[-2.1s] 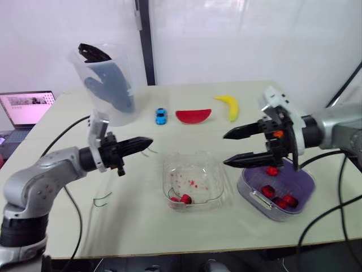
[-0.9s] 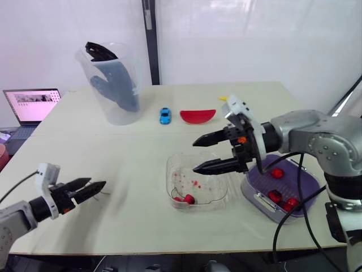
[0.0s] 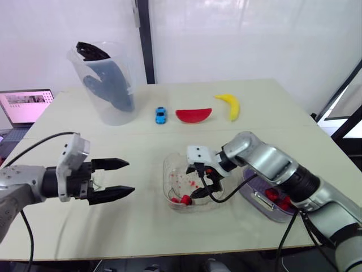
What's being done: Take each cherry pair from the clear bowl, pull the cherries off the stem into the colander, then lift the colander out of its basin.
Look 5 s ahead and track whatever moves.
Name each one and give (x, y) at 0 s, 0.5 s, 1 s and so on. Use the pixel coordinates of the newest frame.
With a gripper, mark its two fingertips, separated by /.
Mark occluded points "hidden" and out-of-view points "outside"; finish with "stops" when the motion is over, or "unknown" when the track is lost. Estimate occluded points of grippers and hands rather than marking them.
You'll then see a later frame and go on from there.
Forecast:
red cherry: (186, 200) (185, 198) (183, 198) (182, 193) (181, 192) (180, 192) (181, 192) (180, 192) (180, 192) (181, 190) (183, 187)
red cherry: (175, 202) (174, 201) (173, 202) (173, 199) (172, 199) (171, 199) (172, 199) (171, 199) (171, 199) (172, 196) (172, 191)
green cherry stem: (173, 192) (171, 191) (170, 192) (168, 190) (167, 190) (165, 190) (166, 191) (165, 191) (165, 191) (167, 187) (171, 181)
left gripper: (130, 164)/(135, 189) (128, 162)/(135, 186) (129, 157)/(137, 178) (130, 156)/(138, 177) (131, 156)/(139, 178) (132, 155)/(140, 177) (131, 155)/(139, 176) (127, 157)/(136, 177) (125, 159)/(135, 179) stops
right gripper: (186, 173)/(190, 197) (183, 180)/(187, 203) (181, 178)/(183, 204) (180, 182)/(182, 197) (179, 183)/(182, 197) (178, 184)/(181, 196) (181, 174)/(186, 187) (180, 168)/(188, 186) (177, 180)/(186, 199) (176, 183)/(183, 201) (176, 179)/(182, 197)

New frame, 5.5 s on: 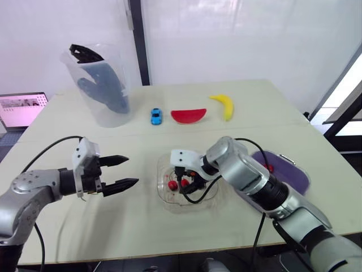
red cherry: (185, 184) (185, 184) (185, 183) (186, 180) (176, 152) (168, 130) (167, 130) (166, 131) (167, 131) (173, 132) (179, 135)
red cherry: (173, 185) (173, 184) (174, 184) (175, 182) (164, 154) (156, 134) (155, 135) (154, 137) (155, 137) (160, 138) (165, 142)
green cherry stem: (174, 175) (173, 175) (174, 174) (175, 172) (163, 143) (155, 122) (153, 125) (152, 127) (153, 127) (158, 129) (162, 131)
left gripper: (130, 159)/(139, 180) (130, 158)/(140, 179) (131, 159)/(140, 180) (131, 157)/(140, 178) (135, 128)/(143, 144) (150, 109)/(159, 121) (158, 112)/(167, 122) (161, 118)/(163, 122) (162, 120)/(163, 121) (167, 121)/(169, 123) (173, 124)/(174, 126)
right gripper: (176, 176)/(180, 192) (180, 175)/(186, 192) (182, 176)/(187, 191) (183, 175)/(186, 185) (172, 147)/(174, 158) (165, 125)/(166, 136) (163, 125)/(165, 135) (162, 127)/(165, 136) (180, 122)/(180, 149) (194, 117)/(184, 145) (182, 124)/(174, 147)

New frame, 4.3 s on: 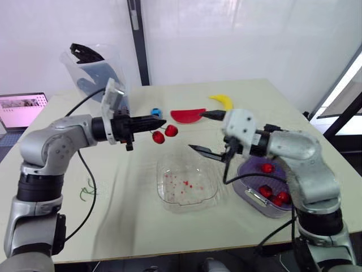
red cherry: (171, 131) (176, 134) (181, 136) (182, 136) (182, 136) (183, 137) (198, 145) (260, 163) (256, 180) (256, 187) (255, 188)
red cherry: (158, 137) (163, 140) (167, 142) (167, 142) (167, 141) (168, 142) (170, 145) (169, 144) (171, 143) (174, 138) (175, 137)
green cherry stem: (156, 128) (161, 130) (164, 132) (165, 132) (165, 132) (166, 133) (169, 135) (171, 135) (172, 134) (175, 129) (175, 128)
left gripper: (165, 120)/(166, 121) (171, 123)/(172, 124) (175, 125)/(176, 126) (176, 125)/(177, 126) (176, 125)/(177, 126) (177, 125)/(178, 127) (178, 128)/(180, 130) (177, 127)/(178, 129) (178, 126)/(180, 128) (181, 119)/(183, 121) (183, 118)/(184, 120)
right gripper: (199, 114)/(188, 145) (187, 121)/(178, 146) (178, 128)/(172, 146) (175, 131)/(171, 144) (174, 132)/(171, 144) (176, 135)/(173, 144) (191, 143)/(189, 150) (254, 161)/(252, 167) (263, 156)/(257, 175) (197, 138)/(191, 163) (173, 131)/(168, 150)

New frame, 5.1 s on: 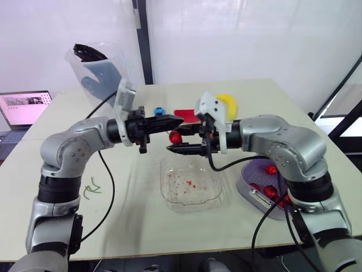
red cherry: (255, 188) (255, 190) (256, 191) (257, 193) (257, 193) (260, 193) (261, 194) (261, 194) (260, 193) (257, 192) (261, 193)
red cherry: (175, 137) (175, 137) (183, 145) (217, 153) (264, 177) (278, 177) (283, 178) (282, 177) (282, 178) (276, 176) (281, 177)
green cherry stem: (175, 128) (175, 128) (177, 129) (174, 132) (144, 145) (110, 179) (87, 201) (83, 196) (84, 196) (80, 198) (84, 196)
left gripper: (183, 118)/(184, 120) (183, 119)/(184, 120) (183, 120)/(185, 122) (177, 124)/(178, 125) (148, 137)/(149, 138) (115, 171)/(115, 172) (91, 186)/(94, 189) (104, 155)/(112, 167) (168, 144)/(160, 176) (174, 142)/(164, 170) (163, 148)/(159, 175)
right gripper: (171, 130)/(166, 148) (170, 134)/(166, 144) (177, 144)/(175, 151) (212, 151)/(209, 158) (259, 164)/(255, 184) (195, 141)/(201, 172) (180, 144)/(186, 176) (211, 148)/(212, 177) (283, 168)/(271, 193) (313, 182)/(298, 207) (280, 189)/(272, 204)

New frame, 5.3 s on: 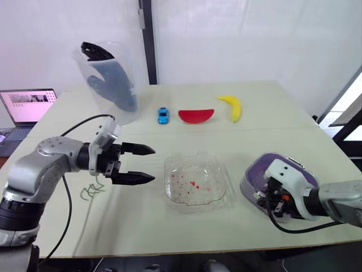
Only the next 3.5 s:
red cherry: (264, 194) (271, 188) (285, 173) (291, 169) (281, 168) (250, 152) (225, 141) (225, 148)
red cherry: (284, 178) (288, 169) (296, 155) (302, 153) (289, 152) (253, 137) (224, 126) (223, 133)
purple colander: (280, 186) (284, 178) (292, 163) (296, 161) (284, 159) (250, 142) (223, 130) (224, 138)
left gripper: (156, 152)/(156, 178) (158, 147)/(158, 172) (162, 144)/(161, 168) (164, 141)/(163, 164) (159, 139)/(162, 161) (146, 140)/(156, 160) (135, 141)/(150, 160) (130, 143)/(145, 161)
right gripper: (261, 193)/(257, 202) (266, 190)/(263, 196) (276, 179)/(273, 184) (281, 177)/(278, 181) (273, 175)/(270, 179) (246, 157)/(244, 162) (226, 140)/(225, 148) (235, 124)/(238, 145)

